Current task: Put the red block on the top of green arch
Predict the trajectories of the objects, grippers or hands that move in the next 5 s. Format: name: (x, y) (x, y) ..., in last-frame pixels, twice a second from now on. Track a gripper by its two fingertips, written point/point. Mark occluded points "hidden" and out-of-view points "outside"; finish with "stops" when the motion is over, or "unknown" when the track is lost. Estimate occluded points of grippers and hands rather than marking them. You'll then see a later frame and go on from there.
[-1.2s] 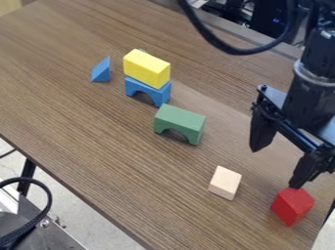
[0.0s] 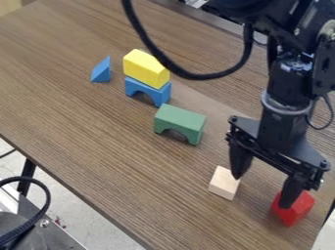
red cube: (293, 204) (293, 204) (293, 204) (293, 204) (302, 204) (311, 201) (314, 189) (316, 177) (287, 136) (250, 105) (220, 95)
black robot gripper: (237, 178)/(283, 208) (242, 181)/(292, 192) (254, 186)/(301, 178) (265, 195)/(306, 177) (281, 199)/(319, 178) (297, 201)/(331, 179) (298, 196)/(333, 176) (299, 191)/(333, 173) (266, 153)/(308, 143) (231, 122)/(271, 113) (205, 114)/(239, 101)

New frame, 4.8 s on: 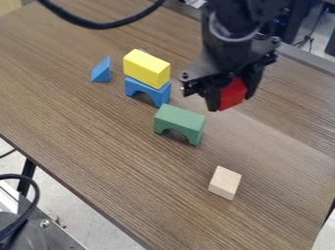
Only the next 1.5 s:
red cube: (229, 92) (210, 101) (202, 108) (202, 108)
black robot gripper: (213, 111)/(248, 99) (196, 119)/(227, 106) (192, 127)/(217, 112) (194, 127)/(215, 111)

